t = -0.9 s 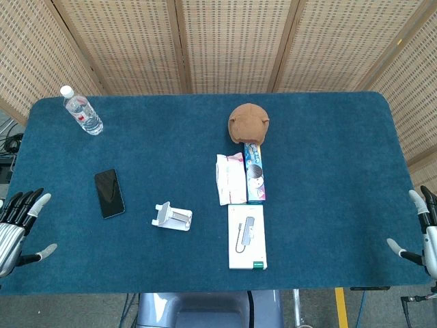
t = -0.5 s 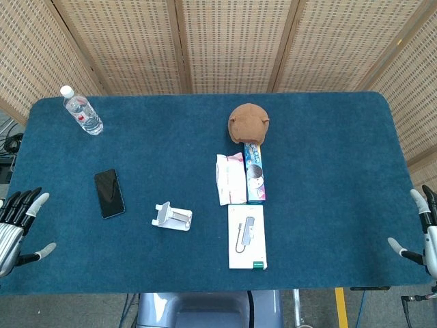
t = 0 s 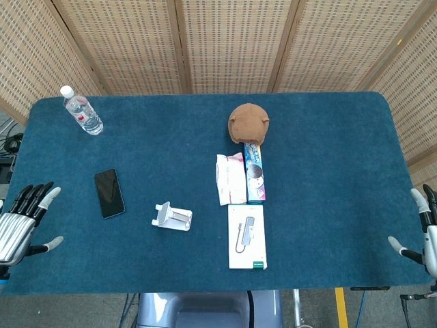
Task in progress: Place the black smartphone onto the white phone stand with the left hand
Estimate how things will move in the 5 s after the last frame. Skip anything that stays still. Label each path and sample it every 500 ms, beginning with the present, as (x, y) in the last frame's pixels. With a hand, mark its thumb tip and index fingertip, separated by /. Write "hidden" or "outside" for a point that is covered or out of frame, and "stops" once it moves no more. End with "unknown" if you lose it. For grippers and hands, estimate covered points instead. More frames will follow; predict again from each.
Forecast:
black smartphone: (109, 193) (109, 193) (109, 193) (109, 193) (113, 192) (118, 190) (119, 188) stops
left robot hand: (63, 238)/(60, 189) (89, 219)/(103, 180) (100, 219)/(111, 180) (100, 217)/(111, 178) (109, 216)/(124, 177) (121, 211)/(138, 174) (120, 208)/(138, 171) (118, 206)/(137, 174) (119, 205)/(139, 177) (121, 205)/(140, 180) (121, 205)/(138, 184)
right robot hand: (389, 238)/(412, 190) (392, 234)/(417, 187) (393, 234)/(418, 185) (392, 234)/(417, 186) (394, 234)/(419, 185) (395, 233)/(422, 185) (396, 232)/(423, 185) stops

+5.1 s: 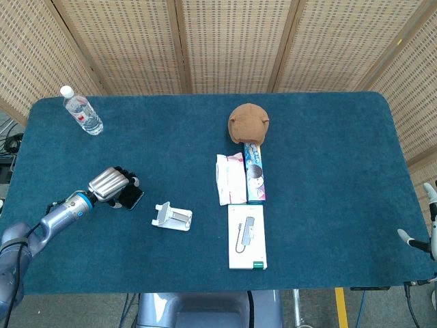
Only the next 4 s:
black smartphone: (121, 187) (121, 184) (122, 178) (129, 187) (135, 197) (150, 206) (158, 208) (162, 209) (165, 211)
left robot hand: (121, 205)/(137, 184) (122, 200)/(135, 178) (125, 194)/(136, 167) (131, 204)/(140, 174) (137, 216)/(141, 184) (151, 224)/(155, 193) (158, 224)/(163, 195) (160, 225)/(165, 195) (160, 223)/(156, 174)

